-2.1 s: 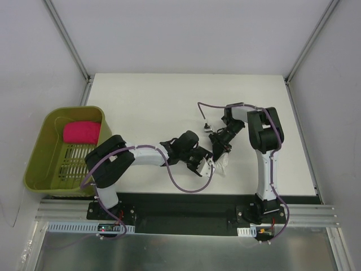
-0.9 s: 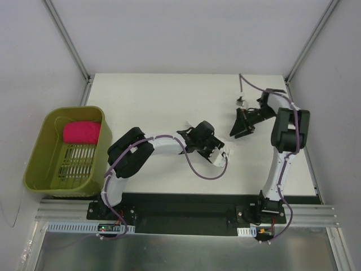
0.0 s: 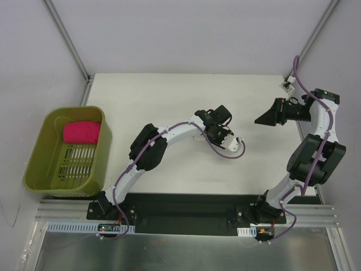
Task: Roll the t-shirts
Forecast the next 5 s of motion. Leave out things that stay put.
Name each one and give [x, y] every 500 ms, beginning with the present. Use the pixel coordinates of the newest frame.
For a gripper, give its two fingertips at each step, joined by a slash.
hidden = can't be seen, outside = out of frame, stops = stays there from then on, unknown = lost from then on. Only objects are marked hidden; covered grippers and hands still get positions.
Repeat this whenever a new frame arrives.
white rolled t-shirt: [213, 135] [203, 139] [173, 138] [135, 120] [97, 127] [73, 141] [70, 160] [84, 155] [98, 150] [111, 146] [132, 127]
olive green plastic basket: [69, 151] [69, 151] [69, 151] [69, 151] [69, 151] [69, 151] [70, 151] [80, 149] [90, 147] [98, 145] [119, 133]
red rolled t-shirt: [82, 132] [82, 132] [82, 132] [82, 132] [82, 132] [82, 132] [84, 132] [96, 130] [109, 128] [120, 126] [141, 114]
robot's left gripper: [218, 140]/[214, 145] [209, 142]/[206, 147] [190, 142]/[187, 147] [152, 114]/[150, 121] [103, 123]/[105, 131] [73, 134]/[77, 140] [79, 153]/[82, 158] [90, 152]/[92, 158] [115, 151]/[115, 158] [116, 142]/[116, 148] [145, 121]/[143, 127]
robot's right gripper: [255, 121]/[261, 120] [257, 120]/[264, 117] [258, 121]/[266, 118] [256, 126]/[264, 124] [253, 129]/[261, 128] [249, 136]/[258, 135] [249, 143]/[258, 142] [247, 148]/[258, 146] [248, 145]/[258, 143] [247, 145]/[256, 142] [241, 141]/[250, 137]

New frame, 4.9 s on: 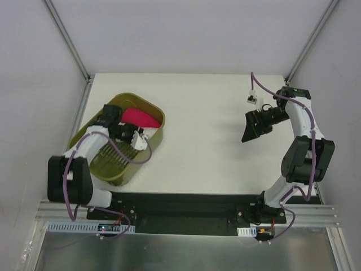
white rolled t-shirt: [131, 132] [137, 104] [143, 113] [153, 112] [155, 110] [153, 108] [149, 110] [150, 115] [154, 121] [157, 121] [157, 118]
olive green plastic basket: [117, 139] [132, 104] [141, 106] [152, 111] [154, 114] [149, 114] [149, 119] [151, 122] [154, 123] stops
red rolled t-shirt: [140, 120] [145, 88] [151, 93] [158, 95] [158, 96] [156, 96] [149, 99] [148, 103] [150, 105] stops
robot's left gripper: [141, 130]/[140, 136] [143, 101]/[142, 107] [150, 113]/[149, 119] [159, 112]/[159, 118] [155, 107]/[155, 113] [156, 99]/[157, 105] [154, 100]/[155, 106] [157, 106]/[156, 112] [157, 117]/[157, 123] [160, 114]/[160, 120] [160, 111]/[160, 120]
robot's right gripper: [242, 141]/[251, 137] [226, 135]/[235, 129] [196, 102]/[211, 102] [193, 109]/[209, 110] [184, 125]/[198, 124] [181, 123]/[194, 123] [176, 130]/[179, 130] [184, 131]/[185, 131] [188, 130]/[189, 130] stops

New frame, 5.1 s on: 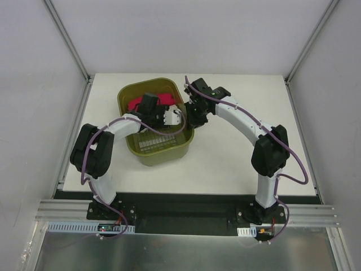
robot's left gripper: [159, 111]/[160, 121] [156, 95]/[161, 111] [160, 120]/[160, 121] [152, 124]/[152, 124] [151, 120]/[152, 124] [140, 85]/[154, 104] [124, 113]/[142, 125] [107, 112]/[127, 118] [94, 124]/[117, 127] [107, 122]/[127, 122] [116, 115]/[133, 113]
robot's right gripper: [189, 129]/[190, 129] [189, 128]/[190, 128] [189, 128]/[190, 127] [189, 127]/[190, 127] [186, 126]/[192, 126] [197, 108]/[215, 106] [225, 118]/[245, 114] [224, 118]/[244, 110] [213, 122]/[229, 112] [211, 119]/[227, 109] [215, 123]/[230, 113]

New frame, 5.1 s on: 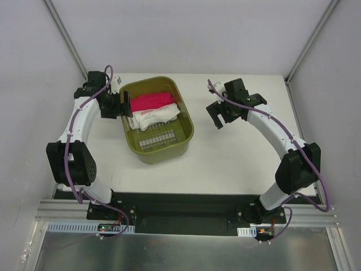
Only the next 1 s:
white rolled t-shirt: [153, 117] [134, 127] [96, 143]
olive green plastic basket: [156, 120] [132, 131] [89, 148]
red rolled t-shirt: [151, 102] [134, 111] [102, 125]
robot's left gripper: [117, 117]/[132, 116] [88, 128]/[102, 132] [66, 124]/[87, 132]

